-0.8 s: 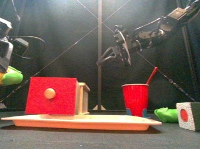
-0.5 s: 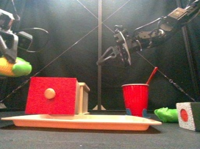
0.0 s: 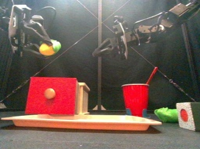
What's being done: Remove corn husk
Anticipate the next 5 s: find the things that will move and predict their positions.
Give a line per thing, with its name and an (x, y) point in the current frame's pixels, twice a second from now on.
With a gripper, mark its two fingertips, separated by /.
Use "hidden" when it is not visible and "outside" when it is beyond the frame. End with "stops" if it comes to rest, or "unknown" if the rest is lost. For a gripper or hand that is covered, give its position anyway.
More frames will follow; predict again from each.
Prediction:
yellow toy corn cob: (49, 48) (56, 50) (56, 52) (55, 50) (55, 49) (55, 50) (54, 50) stops
green toy corn husk: (56, 46) (61, 48) (61, 49) (60, 46) (60, 45) (60, 46) (60, 47) (61, 49) (62, 51) (64, 52) (65, 52)
left gripper: (52, 45)/(47, 56) (58, 48)/(53, 58) (57, 50)/(52, 59) (56, 49)/(51, 58) (56, 48)/(51, 57) (56, 48)/(51, 57) (56, 49)/(51, 57) (56, 50)/(51, 58) stops
right gripper: (92, 54)/(94, 56) (86, 44)/(87, 46) (72, 38)/(77, 47) (61, 35)/(68, 49) (56, 37)/(64, 51) (55, 40)/(62, 51) (56, 43)/(62, 50) (56, 44)/(62, 51) (58, 45)/(64, 53) (59, 47)/(65, 54) (60, 46)/(66, 54)

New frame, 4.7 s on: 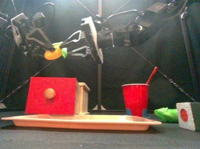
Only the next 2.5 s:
green toy corn husk: (64, 52) (66, 51) (67, 51) (69, 50) (70, 48) (72, 47)
right gripper: (60, 47)/(66, 54) (61, 46)/(67, 53) (62, 45)/(68, 52) (63, 44)/(69, 51) (64, 42)/(70, 50) (66, 40)/(72, 48)

